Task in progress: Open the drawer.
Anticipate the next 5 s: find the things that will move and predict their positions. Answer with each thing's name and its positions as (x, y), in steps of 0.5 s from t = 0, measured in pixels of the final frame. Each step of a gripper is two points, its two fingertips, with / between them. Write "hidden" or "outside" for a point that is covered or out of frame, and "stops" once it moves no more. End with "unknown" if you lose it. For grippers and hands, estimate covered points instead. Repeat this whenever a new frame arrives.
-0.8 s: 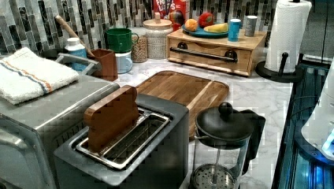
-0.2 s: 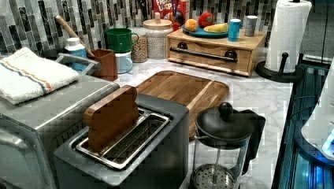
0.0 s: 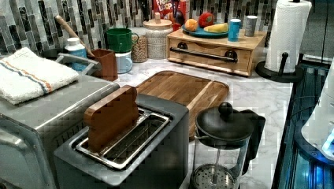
black robot gripper: (148, 19)/(175, 15) (159, 27)/(180, 20) (172, 34)/(188, 25) (185, 38)/(199, 28) (191, 42)/(204, 32) (190, 50)/(201, 40) (189, 64)/(200, 53) (195, 66)/(205, 55) (192, 66)/(204, 55) (190, 67)/(203, 55) (184, 70)/(196, 58)

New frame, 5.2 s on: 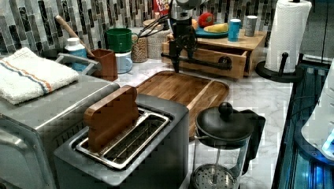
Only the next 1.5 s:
wooden drawer with black handle: (204, 58) (201, 61) (199, 64) (196, 66)
black robot gripper: (177, 73)/(190, 61) (172, 77)/(186, 65) (166, 81)/(181, 69) (161, 85)/(177, 72)

